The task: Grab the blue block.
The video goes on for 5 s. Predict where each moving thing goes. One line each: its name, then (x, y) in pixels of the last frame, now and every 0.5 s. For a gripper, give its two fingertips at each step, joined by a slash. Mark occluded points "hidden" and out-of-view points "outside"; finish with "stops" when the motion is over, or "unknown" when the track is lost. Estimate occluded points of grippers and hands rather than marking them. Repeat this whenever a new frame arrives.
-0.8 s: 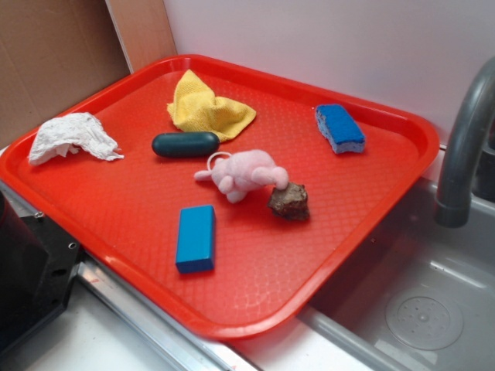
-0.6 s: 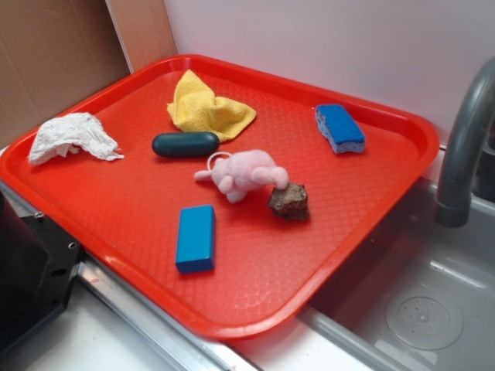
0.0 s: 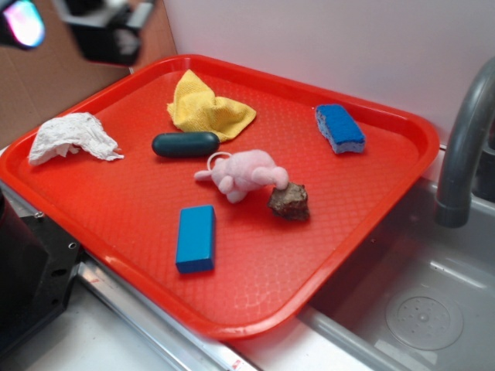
blue rectangular block: (196, 239) (196, 239) (197, 238) (199, 237) (203, 236) (204, 236) (204, 236) (204, 236) (204, 237) (200, 238) (166, 252)
pink plush bunny: (244, 174) (244, 174) (244, 174) (244, 174) (244, 174) (244, 174) (244, 174) (245, 174) (247, 173) (277, 173) (275, 171)
robot's right gripper: (33, 40)/(108, 48) (134, 142)/(203, 134) (166, 225)/(230, 225) (164, 260)/(225, 260) (140, 259)/(161, 266) (141, 165)/(154, 180) (205, 160)/(234, 197) (199, 159)/(228, 200) (215, 213)/(242, 248) (242, 222)/(261, 244) (203, 199)/(215, 218)

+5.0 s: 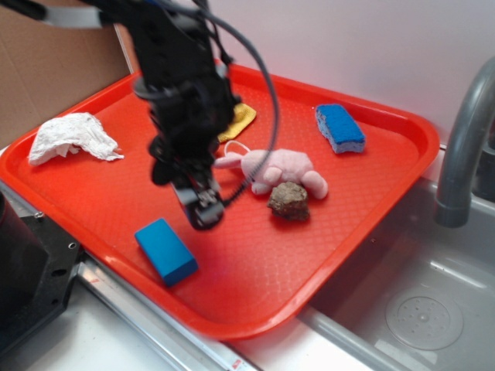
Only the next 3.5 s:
blue rectangular block: (166, 252) (166, 252) (166, 252) (173, 251) (180, 250) (169, 218) (107, 133) (55, 37)
robot's right gripper: (203, 199)/(215, 218) (125, 123)/(135, 137) (99, 207)/(155, 215) (142, 247)/(210, 228) (162, 253)/(229, 243) (183, 236)/(226, 241) (115, 124)/(139, 146) (59, 27)/(80, 43)

